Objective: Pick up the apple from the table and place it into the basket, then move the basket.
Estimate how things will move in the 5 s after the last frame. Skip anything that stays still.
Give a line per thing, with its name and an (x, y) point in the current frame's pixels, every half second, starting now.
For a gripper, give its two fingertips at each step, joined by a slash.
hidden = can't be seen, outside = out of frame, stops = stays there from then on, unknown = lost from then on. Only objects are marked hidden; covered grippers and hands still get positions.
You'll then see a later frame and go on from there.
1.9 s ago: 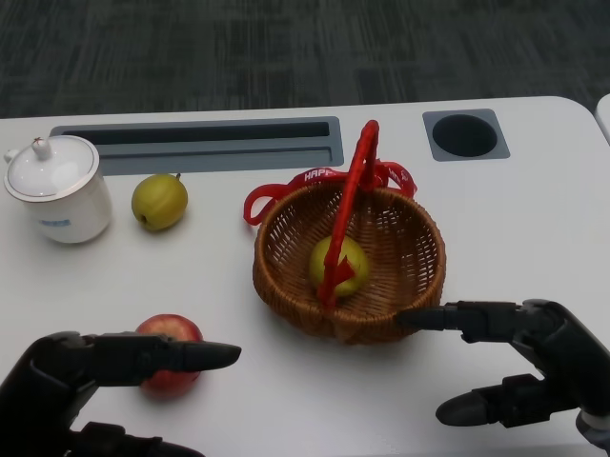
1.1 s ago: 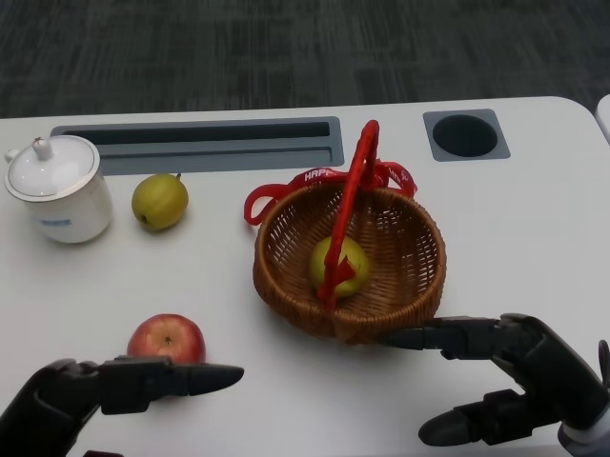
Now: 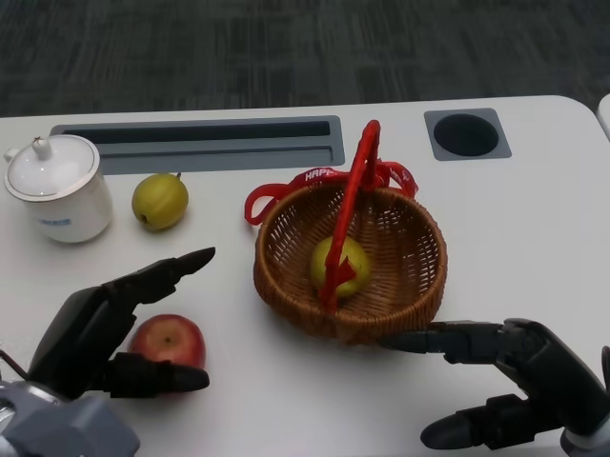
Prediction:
red apple: (166, 355) (160, 350) (155, 346) (152, 331) (172, 298) (200, 264) (239, 230) (276, 206) (303, 230) (309, 263) (314, 277)
yellow-green pear: (339, 267) (339, 267) (339, 267) (339, 267) (339, 267) (339, 267) (339, 267) (339, 267) (339, 267) (345, 256) (346, 253)
left gripper: (207, 380)/(213, 251) (203, 381)/(214, 274) (199, 381)/(214, 298) (199, 371)/(218, 301) (222, 339)/(238, 272) (250, 306)/(266, 239) (288, 274)/(306, 202) (323, 250)/(343, 175) (338, 272)/(359, 179) (348, 281)/(358, 132) (305, 254)/(298, 70)
right gripper: (423, 437)/(380, 342) (425, 436)/(382, 341) (427, 435)/(384, 340) (426, 434)/(384, 339) (424, 434)/(382, 340) (422, 435)/(382, 341) (423, 439)/(382, 345) (425, 446)/(384, 351) (428, 452)/(390, 355) (430, 455)/(392, 357) (431, 455)/(392, 361)

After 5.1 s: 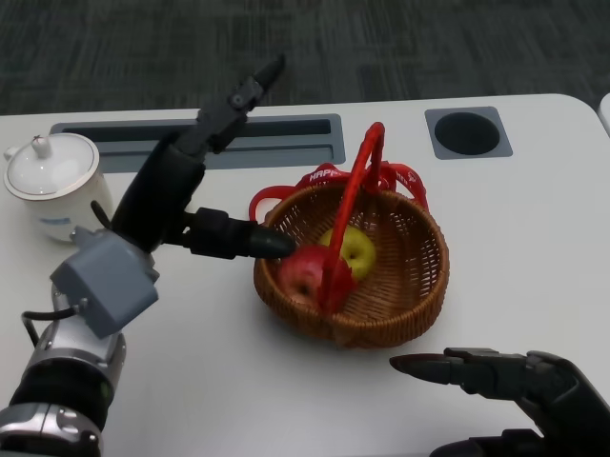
red apple: (315, 279) (315, 279) (315, 279) (315, 279) (315, 279) (334, 276) (331, 278) (342, 245) (367, 201) (431, 162) (446, 153)
wicker basket with red handle: (352, 260) (352, 260) (352, 260) (352, 260) (352, 260) (365, 260) (361, 260) (378, 230) (410, 196) (474, 172) (490, 167)
yellow-green pear: (346, 253) (346, 253) (346, 253) (346, 253) (346, 253) (356, 251) (358, 252) (377, 224) (411, 194) (477, 173) (493, 169)
left gripper: (294, 247)/(283, 58) (245, 312)/(241, 134) (207, 359)/(226, 214) (193, 384)/(218, 243) (192, 391)/(217, 255) (209, 393)/(234, 259) (217, 399)/(239, 268) (218, 406)/(237, 274) (216, 426)/(233, 293) (200, 455)/(221, 373) (200, 455)/(221, 416)
right gripper: (431, 455)/(392, 362) (462, 404)/(424, 312) (454, 366)/(401, 278) (466, 339)/(394, 255) (469, 338)/(391, 273) (454, 355)/(378, 301) (439, 360)/(378, 319) (445, 324)/(389, 280) (449, 292)/(409, 237) (480, 262)/(452, 201) (484, 255)/(458, 192)

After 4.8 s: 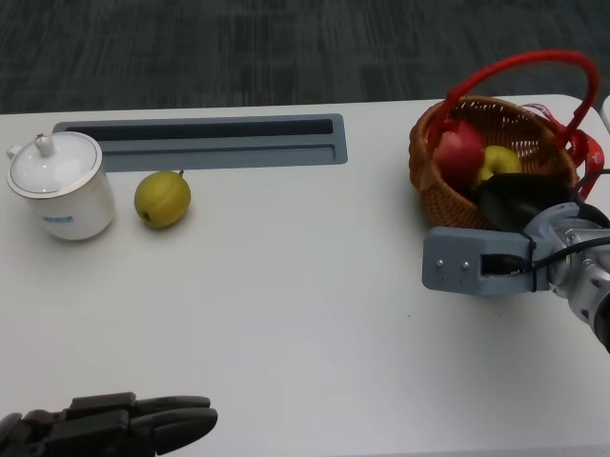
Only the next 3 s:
red apple: (452, 153) (437, 153) (438, 153) (438, 159) stops
wicker basket with red handle: (495, 167) (482, 167) stops
left gripper: (194, 455)/(215, 415) (208, 455)/(230, 418) (218, 455)/(241, 427) (222, 455)/(246, 403) (219, 454)/(243, 368) (205, 443)/(227, 327) (195, 432)/(214, 312)
right gripper: (495, 254)/(470, 193) (467, 256)/(439, 190) (455, 266)/(434, 181) (475, 283)/(446, 185) (462, 331)/(425, 221) (411, 387)/(367, 274) (389, 388)/(343, 276)

